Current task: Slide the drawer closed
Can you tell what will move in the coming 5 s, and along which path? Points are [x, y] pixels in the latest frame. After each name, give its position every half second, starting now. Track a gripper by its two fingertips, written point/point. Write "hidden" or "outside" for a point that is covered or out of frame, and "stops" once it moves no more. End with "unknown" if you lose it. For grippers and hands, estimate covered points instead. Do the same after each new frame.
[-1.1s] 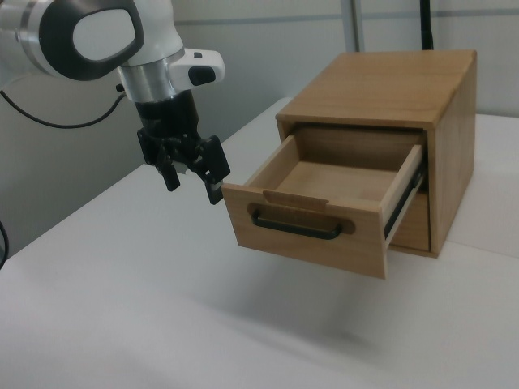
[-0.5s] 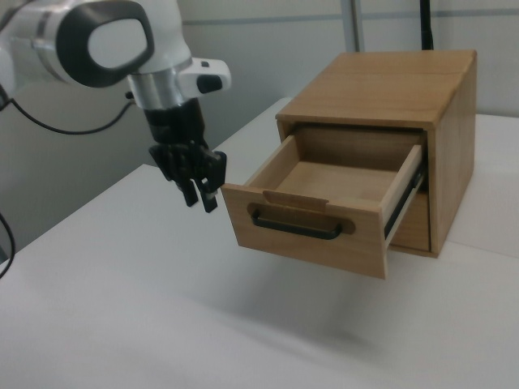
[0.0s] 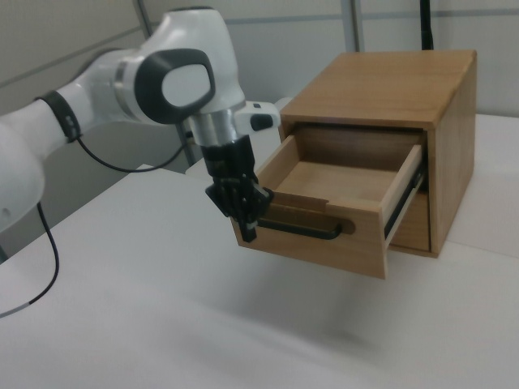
wooden drawer with black handle: [328, 200] [336, 191] [344, 181] [352, 171] [359, 161] [364, 153] stops
black robot gripper: [246, 240]/[251, 239] [264, 223]/[269, 222] [282, 207]/[288, 206] [301, 188]/[306, 187] [319, 160]/[324, 160] [334, 137]/[339, 139] [335, 134]/[340, 136] [321, 142]/[326, 143] [290, 165]/[295, 164] [259, 188]/[264, 186] [241, 201]/[247, 198]

